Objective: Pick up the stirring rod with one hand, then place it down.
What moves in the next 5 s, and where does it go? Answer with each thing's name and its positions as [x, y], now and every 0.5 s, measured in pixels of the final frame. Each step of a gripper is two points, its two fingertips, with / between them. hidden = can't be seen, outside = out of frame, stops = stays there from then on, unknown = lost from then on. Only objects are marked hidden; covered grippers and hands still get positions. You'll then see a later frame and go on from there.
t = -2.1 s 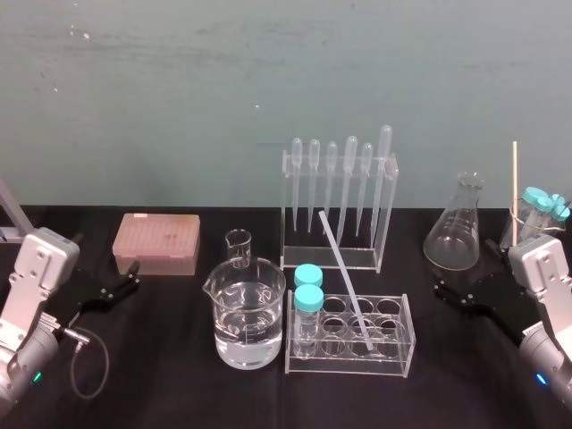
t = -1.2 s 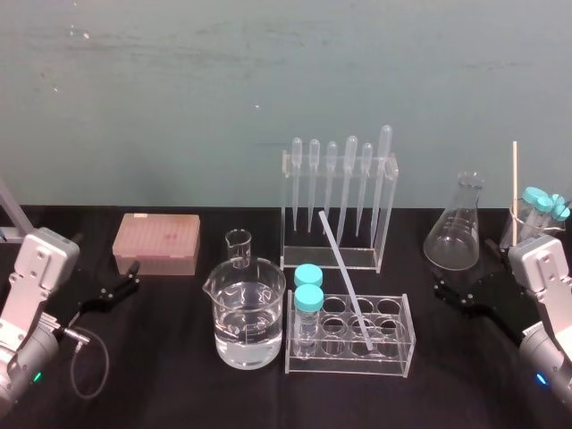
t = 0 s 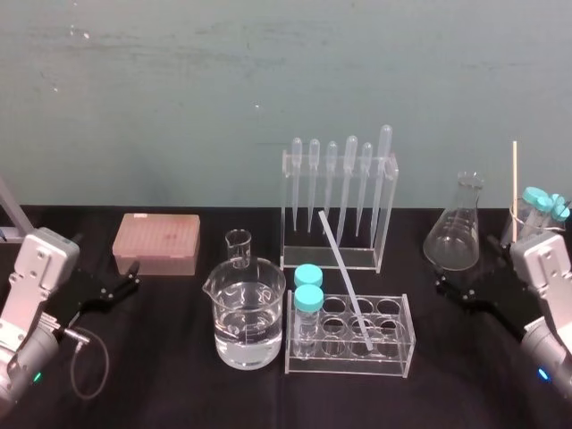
translucent white stirring rod: [347, 282] [347, 282] [347, 282] [347, 282] [347, 282] [347, 281] [347, 281] [348, 281] [364, 253] [388, 211] [418, 150]
robot's right gripper: [435, 265]/[484, 240] [391, 219]/[432, 207] [328, 241]/[365, 227] [302, 246]/[338, 227] [300, 251]/[336, 229] [302, 249]/[332, 230] [311, 244]/[325, 235] [319, 241]/[322, 239] [324, 215]/[327, 213] [378, 154]/[382, 152] [416, 97]/[420, 95]

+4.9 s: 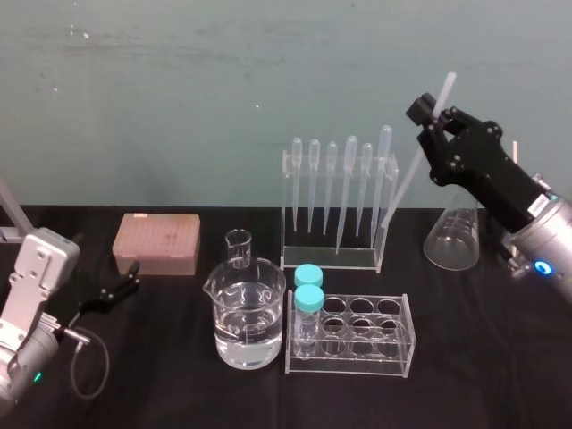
translucent white stirring rod: [416, 151] [424, 144] [421, 145] [420, 147] [420, 148] [418, 154] [407, 179] [396, 205] [385, 228] [373, 236] [368, 248]
robot's right gripper: [413, 101]/[417, 99] [419, 94]/[423, 91] [416, 95]/[420, 93] [414, 99]/[417, 96] [414, 99]/[418, 96] [413, 100]/[416, 97] [410, 102]/[414, 99] [395, 132]/[398, 129] [373, 185]/[376, 182] [360, 194]/[363, 192] [354, 205]/[358, 203]

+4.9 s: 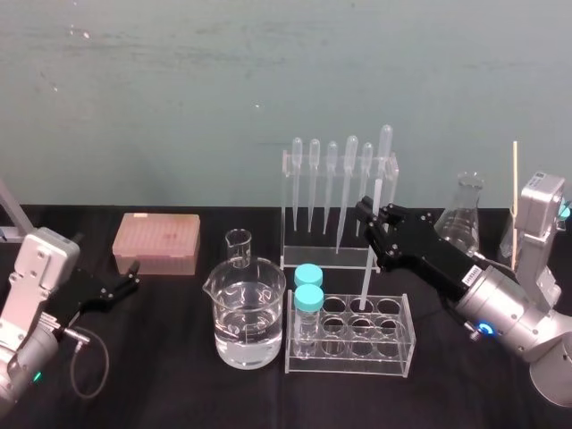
translucent white stirring rod: [369, 246] [364, 257] [362, 270] [362, 277] [358, 280] [359, 277] [362, 273] [365, 274] [373, 279] [381, 284] [387, 288]
robot's right gripper: [356, 204]/[359, 202] [349, 216]/[352, 213] [348, 230]/[351, 228] [344, 240]/[348, 237] [342, 240]/[348, 235] [332, 244]/[354, 227] [326, 250]/[361, 223] [335, 250]/[371, 226] [360, 266]/[397, 245] [398, 271]/[439, 261] [469, 266]/[516, 262]

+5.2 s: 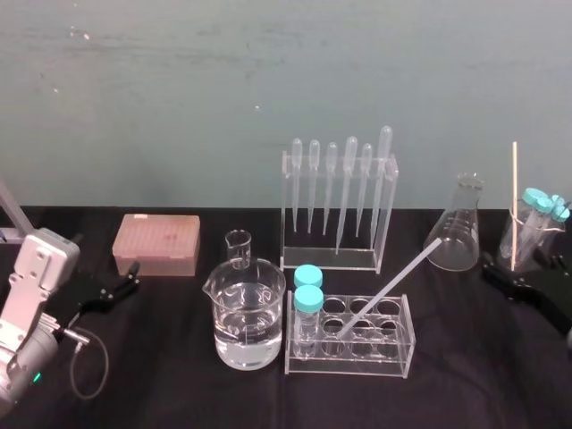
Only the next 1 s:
robot's right gripper: [482, 253]/[532, 249] [456, 262]/[505, 254] [457, 261]/[506, 253]

